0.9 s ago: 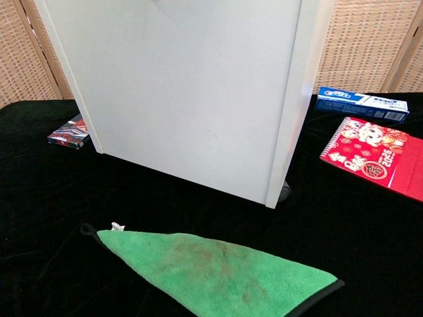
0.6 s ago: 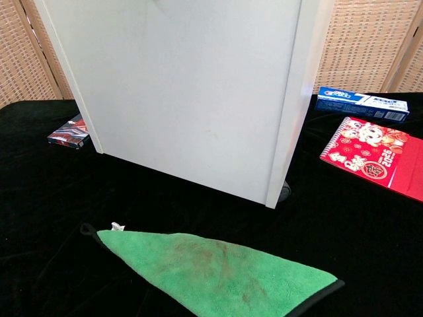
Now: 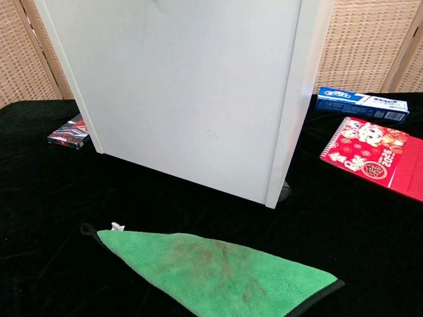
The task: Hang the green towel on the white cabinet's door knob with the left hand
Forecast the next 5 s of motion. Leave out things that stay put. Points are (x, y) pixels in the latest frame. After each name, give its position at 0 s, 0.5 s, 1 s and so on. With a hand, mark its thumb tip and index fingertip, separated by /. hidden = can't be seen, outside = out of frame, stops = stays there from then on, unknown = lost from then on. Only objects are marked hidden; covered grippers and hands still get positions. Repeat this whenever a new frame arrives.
green towel with black trim: (220, 272) (220, 272) (220, 272) (220, 272) (220, 272) (220, 272) (220, 272) (222, 272) (211, 261) (181, 223) (177, 149)
left five-fingered robot hand: outside outside outside (0, 246)/(47, 193) (50, 258)/(94, 208) (80, 263)/(120, 222) (102, 262)/(133, 229) (116, 238)/(131, 226) (109, 197)/(121, 192) (101, 123)/(117, 118) (124, 29)/(143, 27)

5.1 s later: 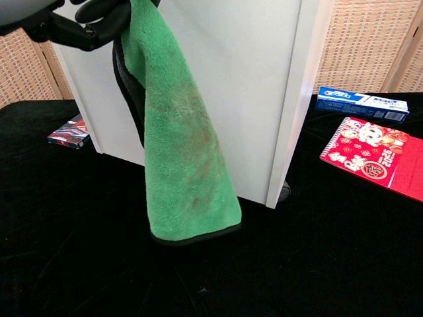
green towel with black trim: (176, 134) (185, 143) (197, 136) (197, 134) (193, 136) (181, 143) (185, 153) (185, 161) (176, 169) (179, 164) (180, 164)
left five-fingered robot hand: (129, 11)/(148, 9) (143, 22)/(163, 20) (155, 27)/(173, 25) (156, 18)/(175, 16) (153, 23)/(171, 20) (144, 38)/(161, 35) (146, 53)/(163, 49) (143, 62)/(160, 58) (112, 88)/(128, 65) (53, 115)/(76, 0) outside

